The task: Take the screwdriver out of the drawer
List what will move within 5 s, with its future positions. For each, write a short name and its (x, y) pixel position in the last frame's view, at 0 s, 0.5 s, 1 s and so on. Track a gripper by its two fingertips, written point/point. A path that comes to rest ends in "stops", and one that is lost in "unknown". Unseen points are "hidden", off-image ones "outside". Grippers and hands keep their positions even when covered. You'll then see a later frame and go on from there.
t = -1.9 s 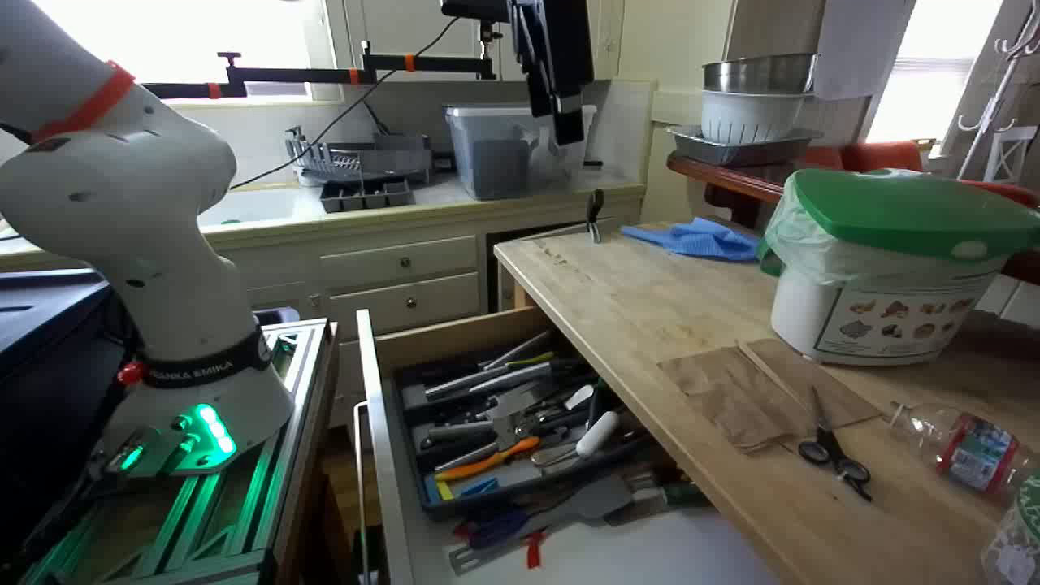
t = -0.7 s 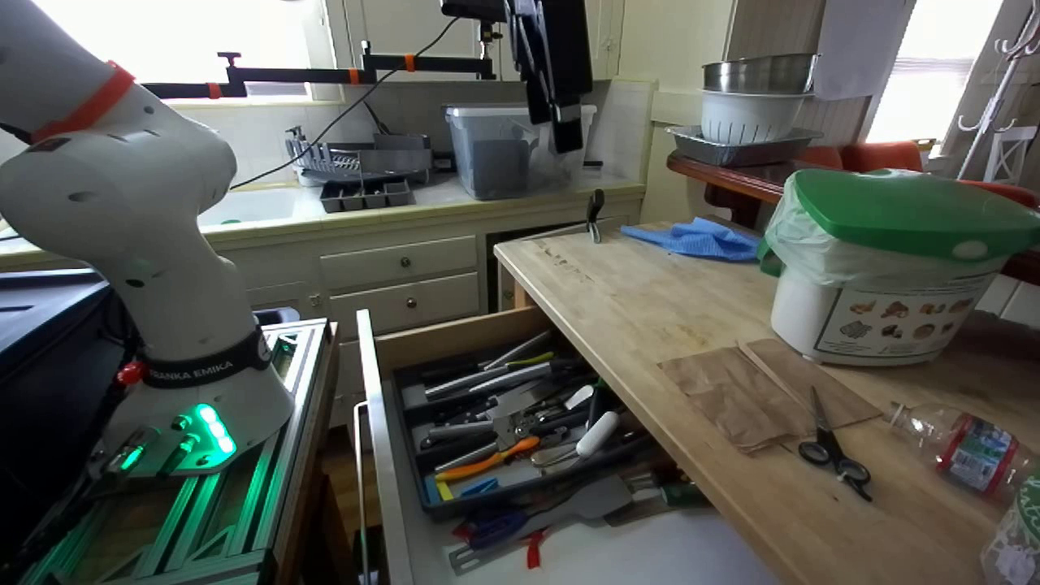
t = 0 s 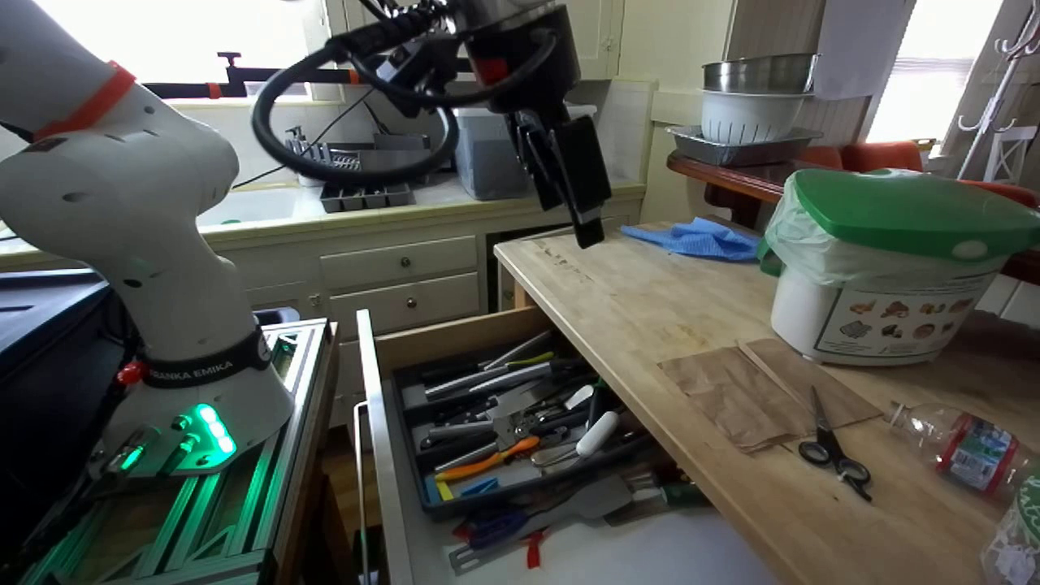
gripper: (590, 241)/(553, 208) (586, 250)/(550, 215) (587, 251)/(550, 216) (589, 277)/(549, 242) (589, 309)/(542, 270) (577, 341)/(530, 294) (578, 348)/(530, 301) (590, 386)/(542, 333) (573, 432)/(527, 376) (570, 440)/(524, 384) (590, 473)/(546, 417)

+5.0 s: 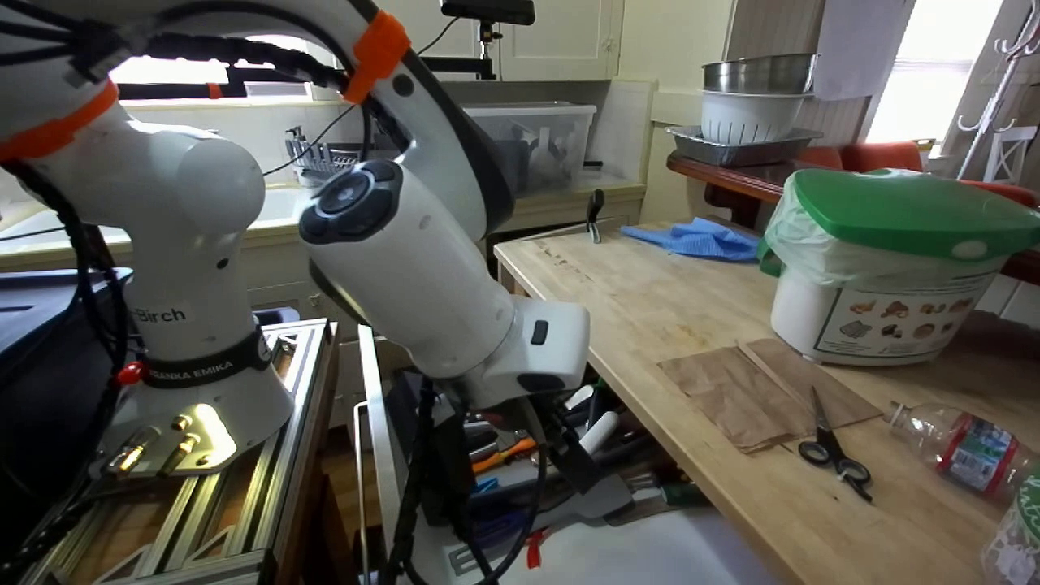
gripper: (590, 473)/(546, 417) (609, 499)/(570, 443) (650, 504)/(611, 450) (655, 501)/(618, 448) (653, 500)/(617, 447) (645, 499)/(610, 447) (645, 506)/(616, 463) (646, 502)/(617, 462) (652, 502)/(623, 463) (649, 508)/(624, 472) (646, 497)/(631, 475)

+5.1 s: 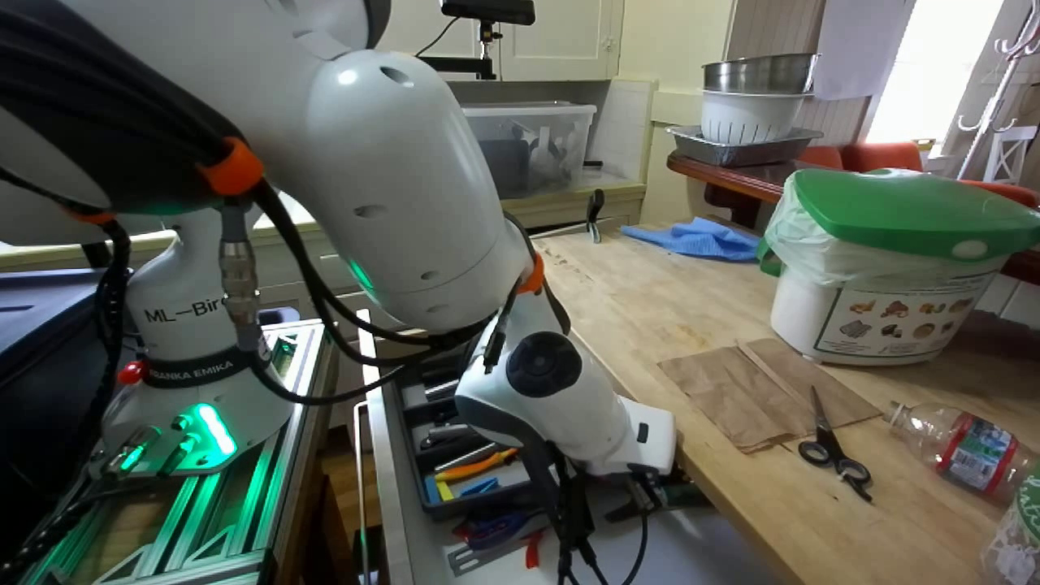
yellow and black screwdriver: (653, 478) (655, 481) (652, 483) (649, 484) (634, 514) (622, 488) (591, 439) (564, 389) (554, 320) (570, 282) (613, 292)
green-handled metal utensil: (656, 502) (661, 511) (661, 512) (661, 512) (665, 522) stops
gripper: (644, 494)/(632, 477) (640, 492)/(637, 488) (641, 475)/(639, 471) (636, 482)/(634, 477) (602, 517)/(600, 512) (592, 488)/(590, 483) (556, 421)/(555, 416) (537, 374)/(537, 369) (535, 305)/(535, 300) (556, 278)/(554, 274) (605, 289)/(602, 287)

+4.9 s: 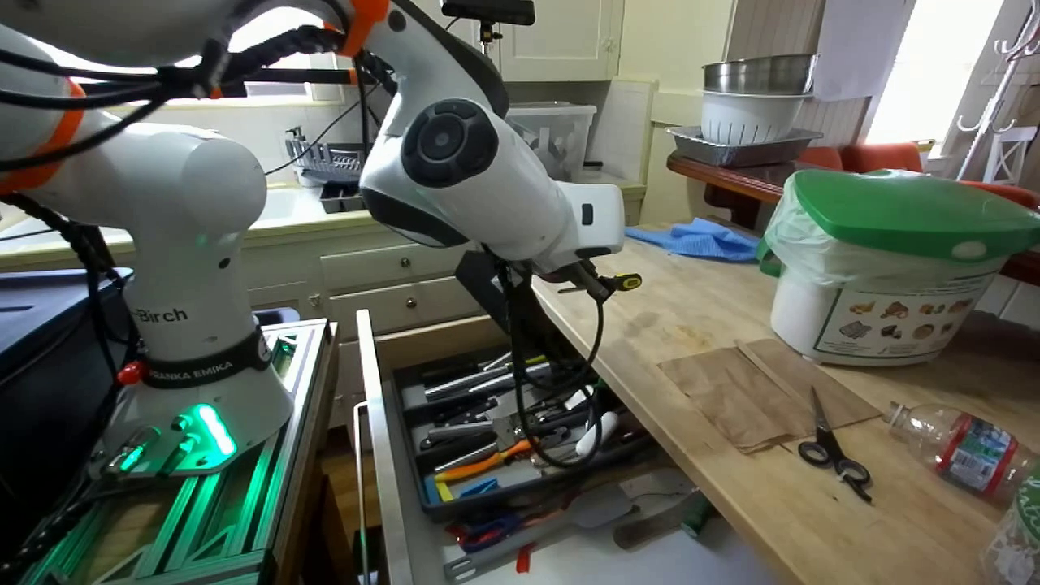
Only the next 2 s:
yellow and black screwdriver: (605, 286) (635, 310) (650, 325) (666, 324) (666, 325)
gripper: (593, 284)/(590, 281) (625, 310)/(621, 308) (636, 331)/(632, 330) (663, 325)/(639, 321) (638, 307)/(594, 292)

